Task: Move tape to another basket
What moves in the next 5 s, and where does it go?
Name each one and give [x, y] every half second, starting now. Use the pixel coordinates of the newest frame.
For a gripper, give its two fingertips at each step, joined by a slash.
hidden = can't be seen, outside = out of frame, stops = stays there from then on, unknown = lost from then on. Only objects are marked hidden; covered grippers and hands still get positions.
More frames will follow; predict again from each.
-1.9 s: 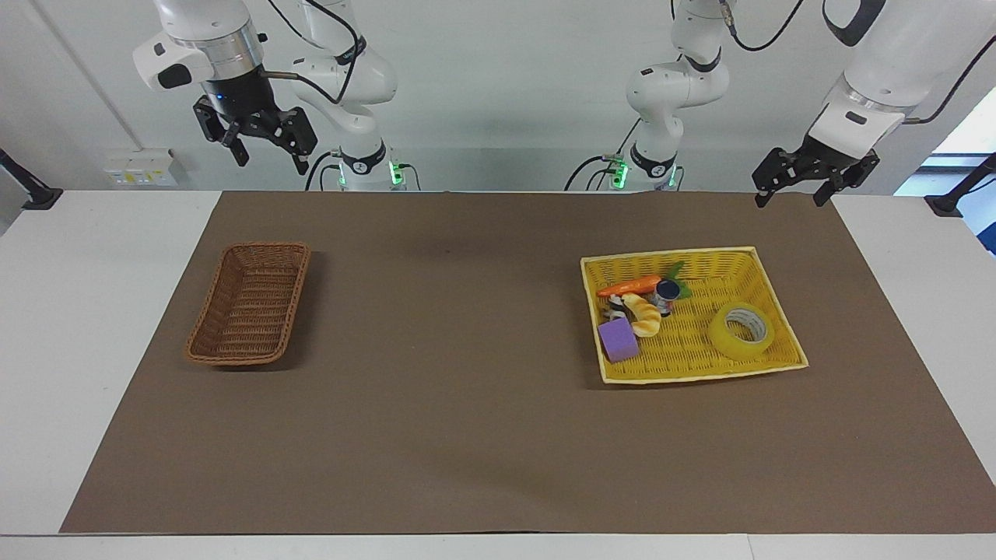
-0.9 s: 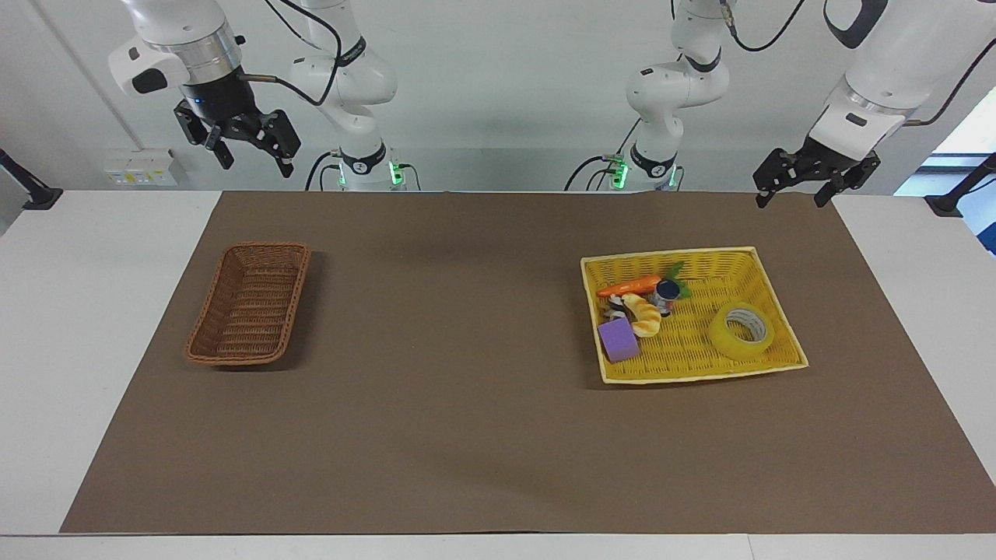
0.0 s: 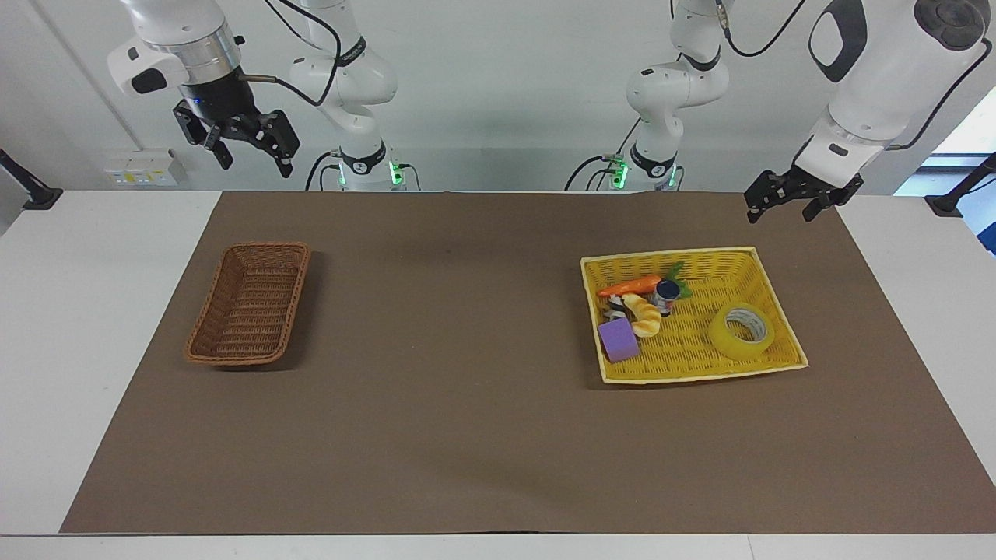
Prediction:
yellow tape roll: [741, 331] [741, 331] [741, 331] [741, 331] [741, 331] [741, 331] [740, 331] [738, 329] [750, 329] [750, 319] [699, 295]
robot's left gripper: [755, 220]/[807, 218] [757, 238]/[807, 235] [762, 281]/[802, 269] [745, 314]/[776, 298] [744, 319]/[769, 304] [743, 323]/[761, 311] [748, 322]/[759, 314] [750, 321]/[757, 317] [765, 321]/[772, 317] [766, 312]/[774, 308] [718, 289]/[728, 287]

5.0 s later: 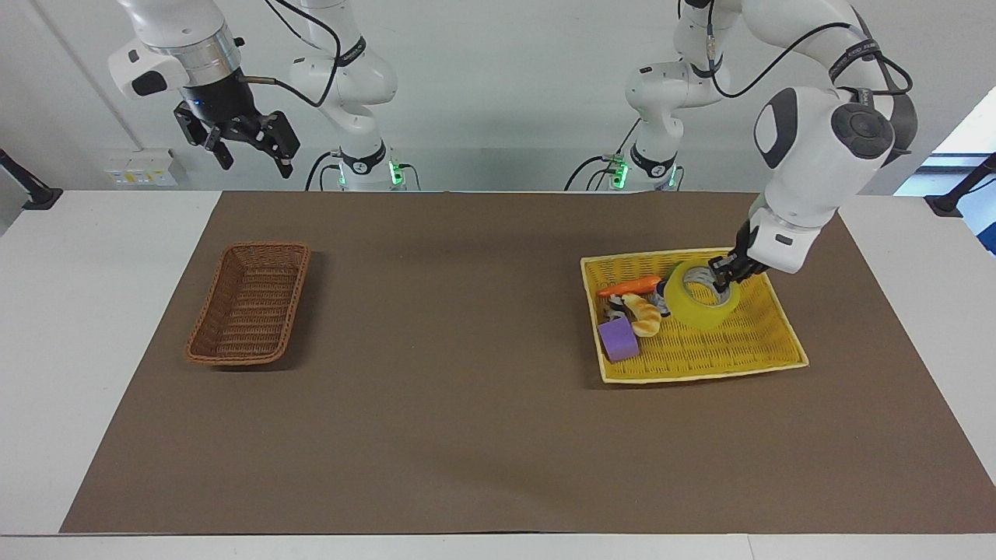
yellow tape roll: [702, 296] [620, 266] [583, 245] [544, 219] [470, 213] [451, 212] [429, 209] [416, 206] [408, 202] stops
robot's left gripper: [721, 290]/[731, 287] [639, 263]/[649, 261] [575, 221]/[586, 220] [520, 206]/[531, 205] [487, 215]/[498, 216] [460, 215]/[470, 216] [437, 208]/[447, 210] [431, 211]/[441, 213] [421, 205]/[432, 208] [424, 208]/[434, 211] [416, 208]/[438, 213]
robot's right gripper: [231, 165]/[286, 173] [250, 173]/[304, 178] [294, 196]/[344, 197] [358, 203]/[404, 203] [380, 203]/[420, 205] [387, 205]/[424, 209] [388, 208]/[423, 213] [383, 208]/[415, 214] [374, 200]/[406, 205] stops

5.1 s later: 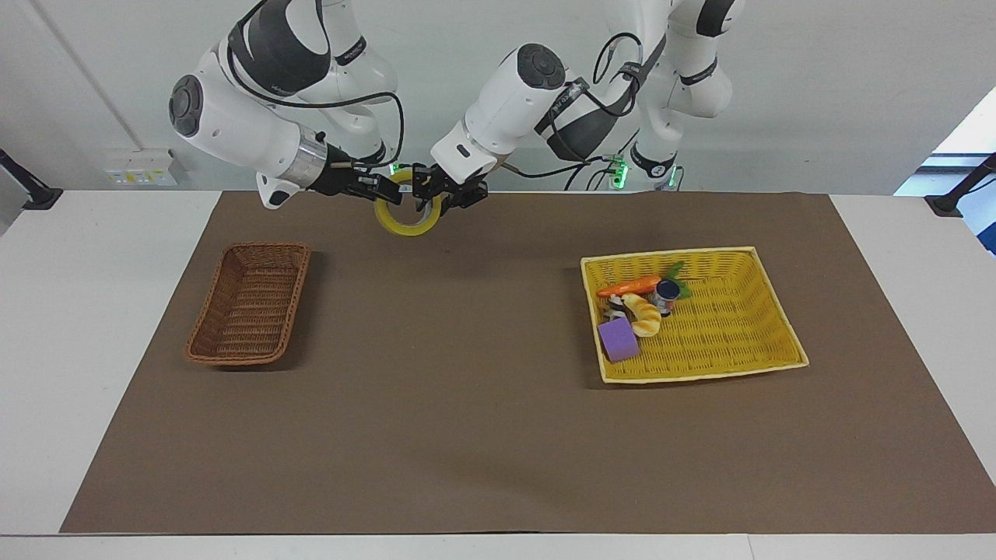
yellow tape roll: [408, 202] [406, 199] [406, 198] [325, 219] [271, 250] [252, 282] [253, 294] [255, 303] stops
robot's left gripper: [414, 207]/[439, 212] [427, 189]/[472, 199] [495, 222]/[537, 223] [582, 258]/[622, 253] [692, 275]/[738, 270] [730, 277]/[781, 272] [730, 276]/[780, 272] [765, 261]/[817, 258] [771, 226]/[825, 222] [772, 225]/[824, 222] [778, 216]/[832, 217]
robot's right gripper: [383, 198]/[400, 201] [388, 199]/[398, 200] [374, 202]/[385, 204] [270, 229]/[281, 230] [230, 274]/[242, 275] [226, 291]/[237, 292] [234, 297]/[244, 298] [219, 296]/[251, 298] [203, 285]/[244, 287] [258, 255]/[303, 262] [307, 233]/[354, 242]

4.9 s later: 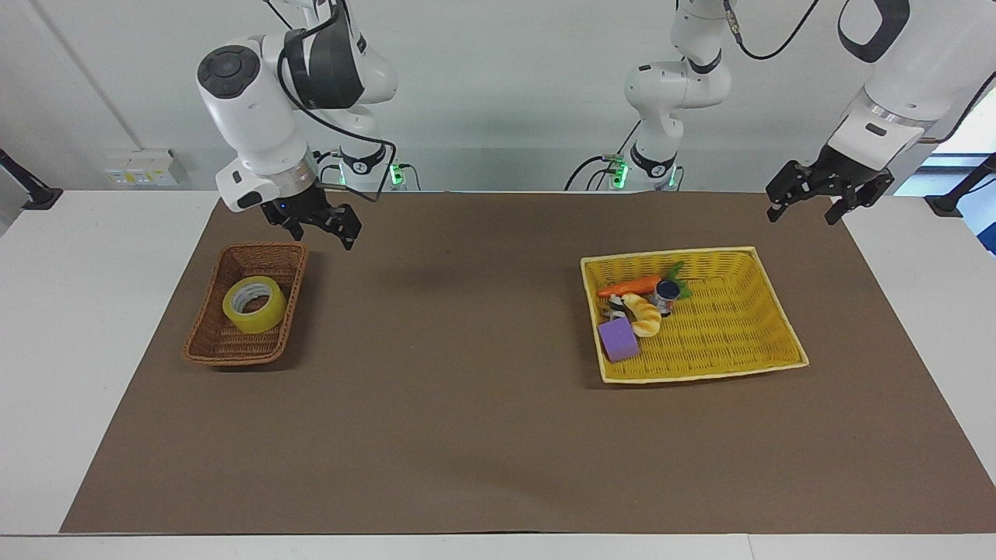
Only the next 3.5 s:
robot's right gripper: [302, 237]/[348, 246] [290, 192]/[340, 201] [223, 157]/[277, 166] [258, 155]/[312, 162] [252, 155]/[306, 160] [227, 160]/[281, 166] stops

